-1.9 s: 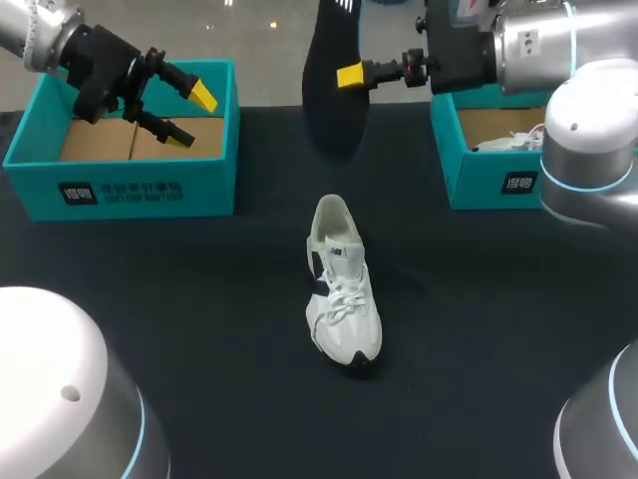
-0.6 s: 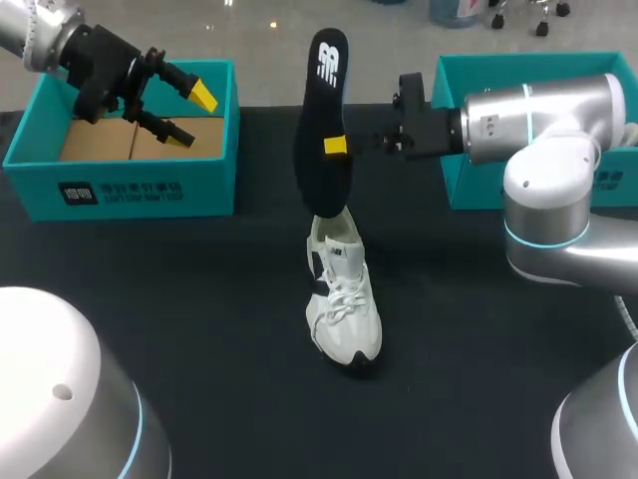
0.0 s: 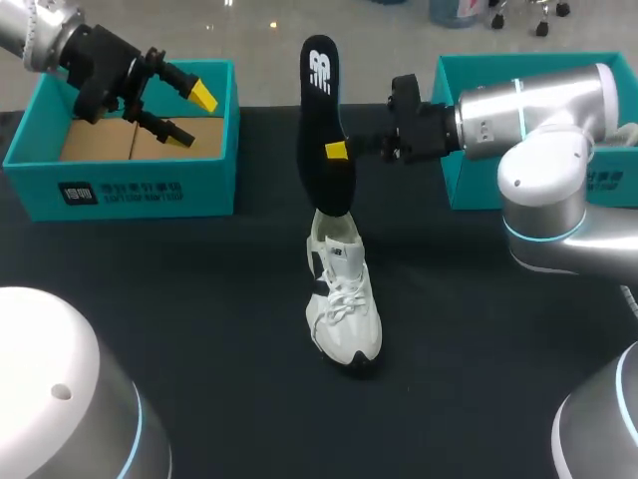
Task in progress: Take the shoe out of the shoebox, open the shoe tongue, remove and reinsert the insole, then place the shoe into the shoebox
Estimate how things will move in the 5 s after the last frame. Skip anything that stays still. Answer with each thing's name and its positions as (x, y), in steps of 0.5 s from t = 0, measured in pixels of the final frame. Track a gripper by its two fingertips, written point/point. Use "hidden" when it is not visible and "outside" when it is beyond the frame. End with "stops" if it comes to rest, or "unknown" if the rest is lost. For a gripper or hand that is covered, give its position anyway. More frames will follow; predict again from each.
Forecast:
black insole: (325, 130) (329, 144) (328, 156) (329, 170) (332, 185) (334, 196) (335, 205) (334, 206) (334, 216) (334, 223) (334, 229)
right gripper: (327, 152)/(328, 154) (331, 164)/(331, 165) (330, 176)/(330, 176) (330, 189)/(330, 189) (333, 206)/(333, 205) (334, 217)/(334, 216) (335, 225)/(334, 222) (331, 212)/(331, 210) (332, 220)/(332, 219) stops

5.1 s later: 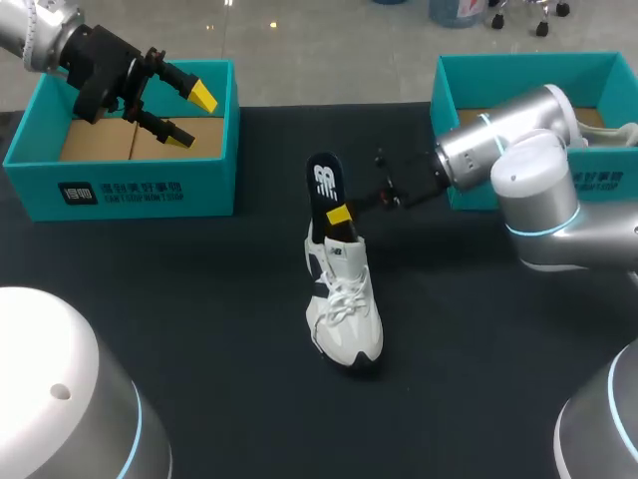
black insole: (334, 231) (334, 245) (337, 247) (338, 251) (340, 257) (342, 265) (343, 271) (344, 277) stops
right gripper: (329, 219)/(329, 217) (329, 234)/(328, 232) (327, 229)/(326, 227) (325, 226)/(324, 224) (325, 227)/(325, 225) (329, 229)/(328, 227) (330, 230)/(329, 228) (331, 233)/(330, 231) (333, 237)/(332, 235) (332, 230)/(331, 228) (331, 223)/(330, 220)

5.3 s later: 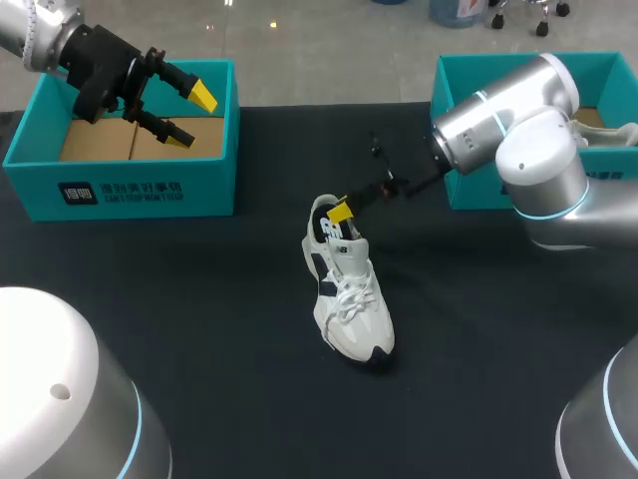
right gripper: (330, 219)/(329, 216) (328, 219)/(327, 217) (326, 220)/(325, 218) (325, 218)/(324, 215) (332, 204)/(332, 204) (339, 195)/(341, 198) (341, 202)/(344, 205) (340, 217)/(344, 218) (341, 222)/(346, 222) (341, 231)/(346, 231) (340, 244)/(345, 244)

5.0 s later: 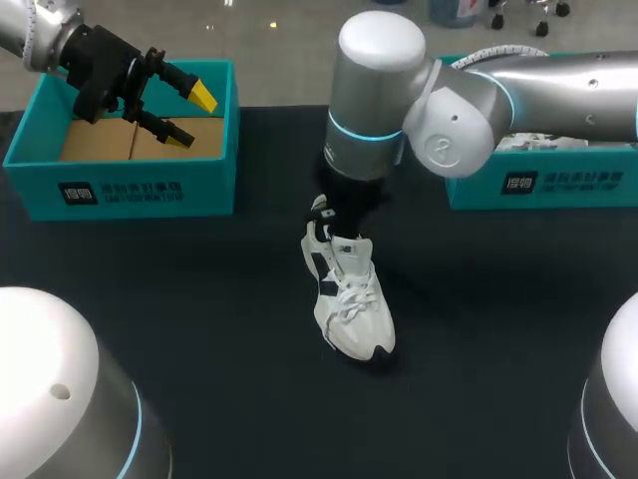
right gripper: (340, 244)/(345, 244) (340, 247)/(345, 247) (339, 259)/(344, 259) (339, 254)/(344, 254) (336, 256)/(341, 256) (333, 261)/(338, 261) (332, 259)/(337, 259) (336, 255)/(341, 255) (340, 256)/(345, 256) (340, 255)/(345, 255) (337, 247)/(349, 245)

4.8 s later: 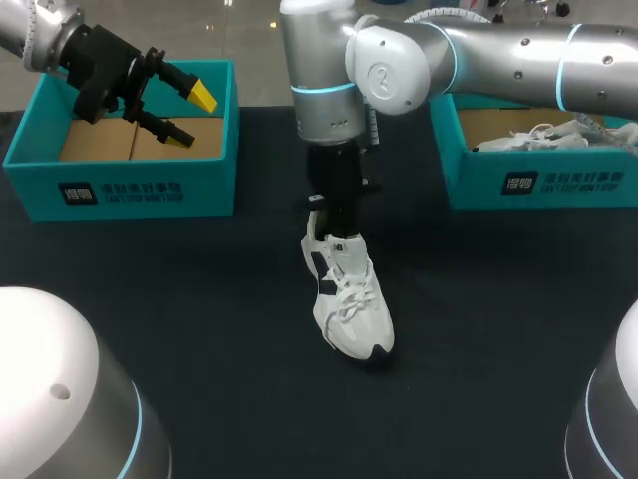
right gripper: (340, 244)/(345, 244) (331, 250)/(355, 246) (323, 255)/(364, 247) (317, 259)/(373, 248) (319, 253)/(376, 243) (321, 247)/(380, 237) (323, 252)/(384, 245) (330, 270)/(384, 265) (349, 275)/(356, 274) (354, 262)/(359, 261) (350, 251)/(355, 250)

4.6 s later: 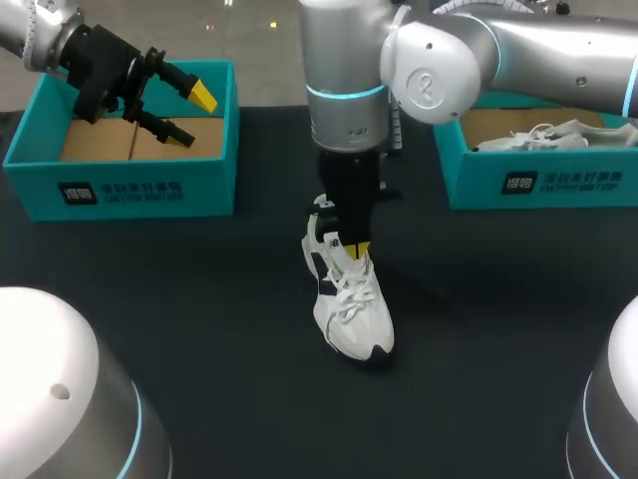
right gripper: (355, 259)/(360, 258) (349, 249)/(354, 248) (346, 239)/(351, 238) (347, 232)/(351, 230) (343, 226)/(346, 223) (333, 224)/(335, 220) (330, 227)/(331, 222) (331, 228)/(331, 223) (330, 226)/(330, 221) (332, 235)/(332, 230) (332, 238)/(332, 234)

